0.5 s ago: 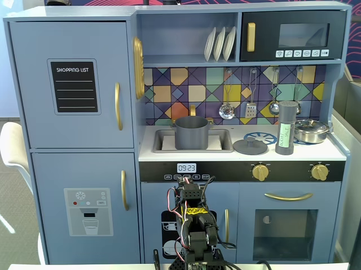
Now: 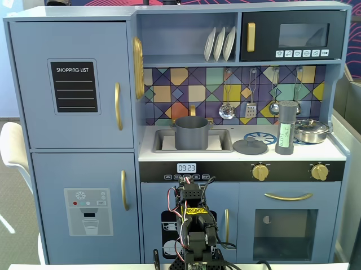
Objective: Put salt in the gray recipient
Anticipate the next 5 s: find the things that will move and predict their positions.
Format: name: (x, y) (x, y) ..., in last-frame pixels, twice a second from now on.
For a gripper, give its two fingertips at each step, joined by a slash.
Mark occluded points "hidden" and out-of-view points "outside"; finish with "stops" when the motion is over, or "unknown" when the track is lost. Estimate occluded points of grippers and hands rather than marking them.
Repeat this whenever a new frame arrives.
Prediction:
gray salt shaker with green label: (286, 128) (286, 128) (286, 128) (286, 128) (286, 128) (276, 121) (260, 109) (242, 100) (219, 97) (196, 94) (182, 92)
black robot gripper: (187, 180)/(190, 180) (225, 160)/(229, 161) (263, 140)/(267, 141) (275, 133)/(285, 134) (281, 130)/(297, 129) (274, 120)/(290, 123) (257, 107)/(271, 114) (240, 96)/(250, 107) (220, 93)/(222, 104) (200, 90)/(194, 101) (188, 88)/(177, 99)

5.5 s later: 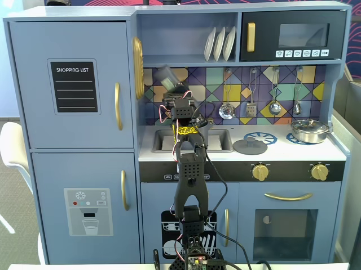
gray salt shaker with green label: (180, 91) (182, 93) (181, 91) (208, 88) (268, 97) (288, 118) (287, 128) stops
black robot gripper: (187, 86)/(175, 98) (187, 87)/(176, 100) (186, 85)/(175, 98) (209, 85)/(207, 95) (262, 98)/(278, 102) (281, 115)/(300, 115) (281, 127)/(301, 127) (281, 130)/(300, 130) (224, 137)/(234, 137) (190, 150)/(194, 150) (188, 175)/(192, 175)

